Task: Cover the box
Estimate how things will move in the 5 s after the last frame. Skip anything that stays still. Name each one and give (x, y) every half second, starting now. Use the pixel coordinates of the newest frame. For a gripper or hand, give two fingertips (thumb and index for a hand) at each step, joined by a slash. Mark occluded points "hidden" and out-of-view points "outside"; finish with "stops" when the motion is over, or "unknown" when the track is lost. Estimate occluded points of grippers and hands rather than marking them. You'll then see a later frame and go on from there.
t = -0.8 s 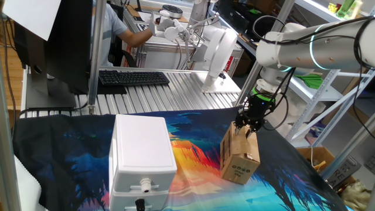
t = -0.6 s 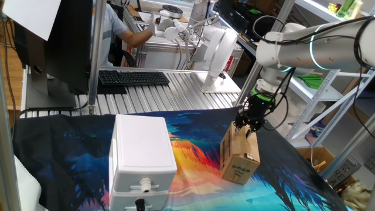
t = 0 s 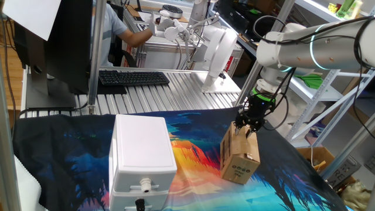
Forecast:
human hand on the right: (156, 22)/(160, 19) (156, 22)/(160, 19) (152, 22)/(156, 19) (154, 21)/(158, 18) (156, 19)/(160, 15) (157, 16)/(161, 12) (157, 16)/(161, 12) (141, 19)/(138, 10) (137, 19)/(135, 12) (139, 20)/(139, 14) (144, 21)/(146, 15)
gripper: (237, 134)/(245, 136) (237, 134)/(245, 136) (233, 134)/(241, 136) (233, 134)/(243, 136) (238, 127)/(251, 129) (240, 125)/(249, 127) (238, 125)/(252, 127) (238, 125)/(252, 129) (238, 125)/(252, 128) (237, 125)/(254, 127) (242, 127)/(260, 131)

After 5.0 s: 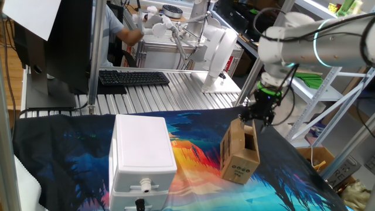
gripper: (242, 127)/(260, 131) (241, 133)/(255, 135) (238, 127)/(252, 130) (237, 130)/(250, 133) (239, 131)/(248, 133) (241, 134)/(249, 136) (240, 135)/(248, 137) (239, 135)/(248, 137) (238, 135)/(247, 137) (241, 127)/(249, 129) (250, 124)/(259, 127)

